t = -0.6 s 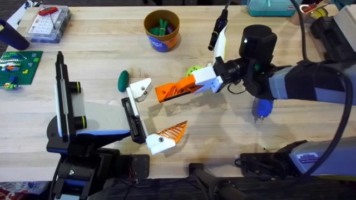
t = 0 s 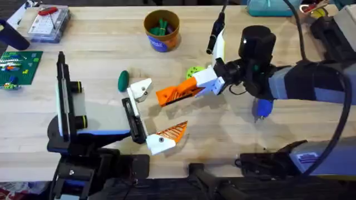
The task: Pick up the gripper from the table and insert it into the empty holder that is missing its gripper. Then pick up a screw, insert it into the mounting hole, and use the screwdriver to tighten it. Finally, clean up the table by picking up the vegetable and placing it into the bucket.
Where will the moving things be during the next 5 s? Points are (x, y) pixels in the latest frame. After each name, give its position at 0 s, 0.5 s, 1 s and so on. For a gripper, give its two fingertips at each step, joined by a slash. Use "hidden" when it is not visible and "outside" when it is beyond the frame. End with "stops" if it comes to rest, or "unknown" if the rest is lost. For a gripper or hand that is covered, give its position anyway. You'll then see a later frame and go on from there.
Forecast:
orange gripper finger: (172, 95) (169, 93) (166, 92) (166, 92) (165, 94) (164, 95) (163, 93) (161, 93) (160, 93) (158, 93) (155, 91)
robot's right gripper: (181, 93)/(181, 93) (179, 95)/(179, 95) (177, 89)/(177, 89) (177, 89)/(177, 89) (176, 90)/(176, 90) (174, 92)/(174, 92) (172, 91)/(172, 91) (171, 90)/(171, 90) (169, 90)/(169, 90) (166, 92)/(166, 92) (162, 87)/(162, 87)

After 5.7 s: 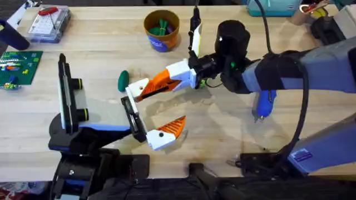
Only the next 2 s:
robot's right gripper: (157, 86)/(157, 86) (157, 86)/(157, 86) (151, 79)/(159, 95) (151, 79)/(159, 94) (181, 55)/(188, 74)

